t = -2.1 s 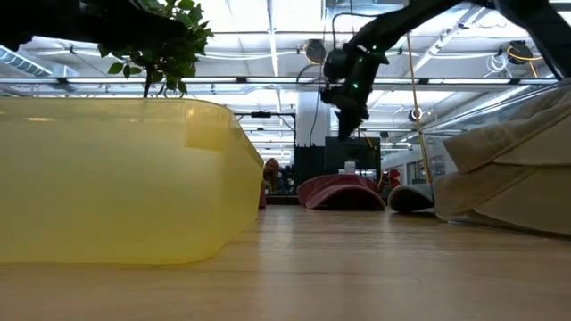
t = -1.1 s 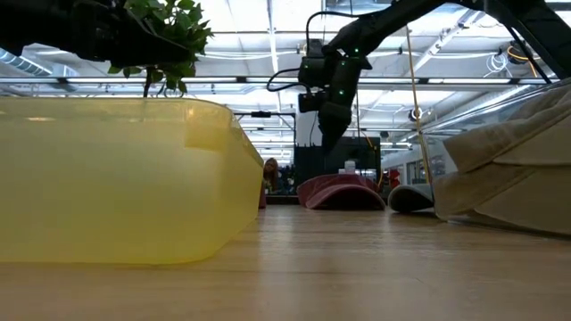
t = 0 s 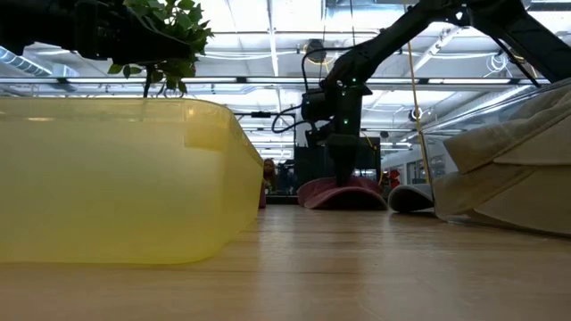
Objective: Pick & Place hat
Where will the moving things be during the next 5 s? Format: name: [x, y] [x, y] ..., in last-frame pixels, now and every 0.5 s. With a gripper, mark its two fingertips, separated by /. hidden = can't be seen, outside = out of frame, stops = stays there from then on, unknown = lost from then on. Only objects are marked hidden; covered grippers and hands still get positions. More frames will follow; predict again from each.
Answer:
maroon cap: [342, 193] [344, 192] [335, 149] [332, 62] [254, 50] [183, 63] [147, 94] hidden hidden hidden hidden
yellow plastic bin: [123, 180] [123, 180] [123, 180] [123, 180] [123, 180] [123, 180] [125, 180] [145, 182] stops
robot's left gripper: [196, 49]/[195, 49] [196, 48]/[195, 48] [196, 46]/[195, 46] [196, 47]/[195, 46] [197, 57]/[197, 57] [196, 62]/[196, 61] stops
robot's right gripper: [344, 187]/[346, 188] [344, 184]/[344, 184] [337, 138]/[337, 138] [339, 44]/[339, 44] outside [193, 5]/[193, 5] [182, 96]/[182, 96] [202, 145]/[202, 146] [206, 141]/[209, 146] [213, 91]/[215, 103] outside

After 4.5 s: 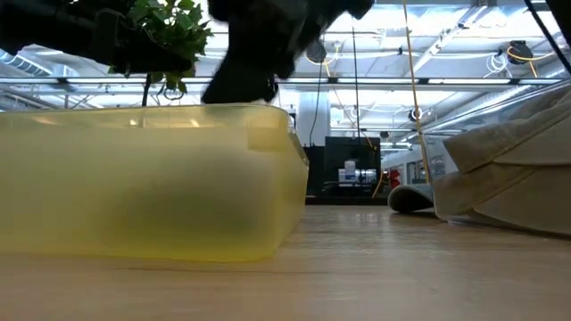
robot's left gripper: [196, 65]/[195, 64] [195, 61]/[195, 61] [195, 62]/[195, 61] [196, 55]/[196, 55] [197, 19]/[197, 17] [197, 24]/[197, 21] [228, 19]/[229, 17] [262, 80]/[263, 81] [245, 137]/[248, 137] [232, 164]/[235, 166] [227, 165]/[231, 172]
robot's right gripper: [213, 91]/[215, 103] outside outside outside [435, 30]/[435, 30] [434, 33]/[434, 33] stops

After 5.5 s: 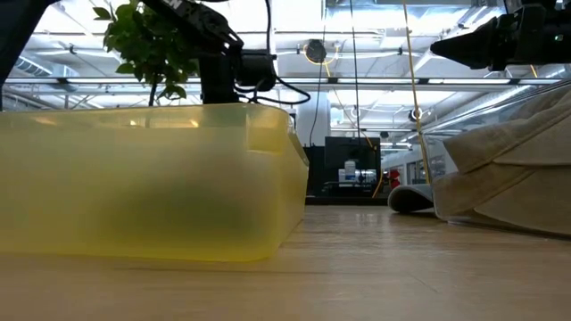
maroon cap: hidden hidden hidden [278, 136] [255, 98] [232, 59] [209, 42] [186, 59] [182, 90] [190, 115] [197, 128]
robot's left gripper: [224, 172]/[231, 178] [223, 189]/[228, 196] [226, 193]/[227, 195] [288, 137]/[288, 137] [331, 69]/[331, 69] [275, 42]/[275, 42] outside [229, 36]/[229, 35] [230, 87]/[231, 86] [243, 91]/[244, 90] [237, 139]/[239, 137]

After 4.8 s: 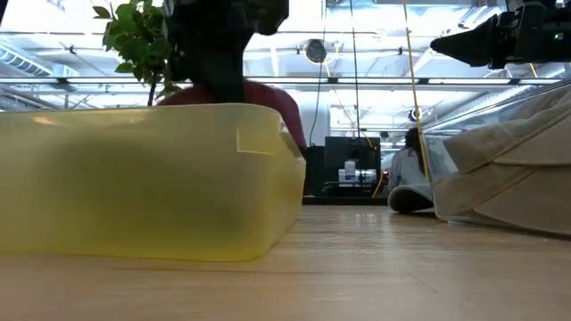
yellow plastic bin: [145, 182] [145, 182] [145, 182] [145, 182] [145, 182] [145, 182] [142, 182] [137, 182] stops
robot's left gripper: [240, 123]/[240, 122] [235, 137]/[237, 136] [226, 137]/[229, 130] [230, 89]/[237, 57] [225, 52]/[217, 24] [296, 44]/[295, 41] [274, 145]/[274, 144] [245, 183]/[245, 183] [283, 102]/[284, 97] [222, 9]/[223, 7] [193, 11]/[190, 8]

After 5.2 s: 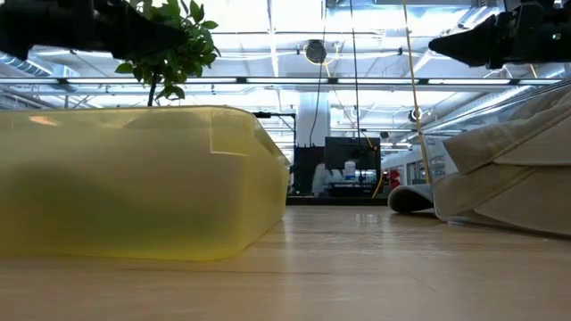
grey cap: [430, 195] [430, 195] [430, 195] [430, 195] [430, 195] [430, 195] [430, 195] [430, 195] [426, 190] [415, 178] [354, 106]
robot's left gripper: [192, 35]/[190, 34] [187, 57]/[186, 56] [187, 57]/[186, 56] [187, 62]/[186, 61] [187, 72]/[186, 72] [186, 78]/[185, 78] [186, 81]/[185, 81] [186, 82]/[185, 81] [186, 82]/[185, 81] [187, 80]/[186, 78] [189, 74]/[188, 68]
robot's right gripper: [431, 34]/[431, 34] [427, 31]/[427, 31] [416, 27]/[416, 27] [405, 90]/[405, 90] [421, 127]/[421, 127] [466, 150]/[458, 153] [464, 164]/[448, 166] [466, 178]/[449, 179] [444, 179]/[443, 178] [406, 146]/[406, 146] [350, 69]/[350, 69]

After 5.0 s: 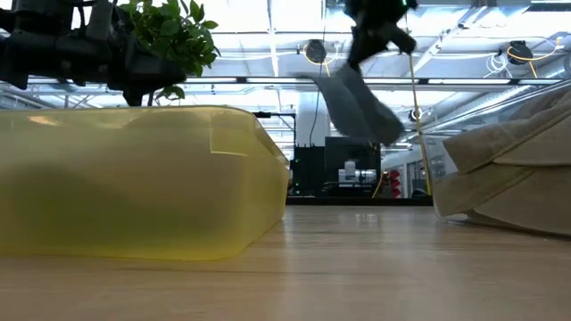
grey cap: [354, 106] [309, 113] [279, 101] [261, 87] [263, 69] [265, 52] [273, 41] [289, 41] [299, 41] [294, 38] [251, 33]
robot's left gripper: [189, 74]/[188, 68] [208, 69]/[199, 43] [238, 95]/[236, 74] [237, 83]/[237, 82] [237, 63]/[237, 63] [238, 39]/[238, 39] [268, 30]/[268, 29] [289, 21]/[289, 21] [288, 33]/[289, 31] [219, 35]/[217, 28] [157, 24]/[157, 24]
robot's right gripper: [350, 69]/[350, 69] [308, 63]/[308, 63] [277, 57]/[277, 57] [277, 50]/[277, 50] [320, 13]/[319, 10] [336, 17]/[338, 10] [308, 24]/[313, 14] [308, 31]/[312, 21] [311, 31]/[311, 30] [316, 21]/[316, 21] [268, 3]/[268, 3]

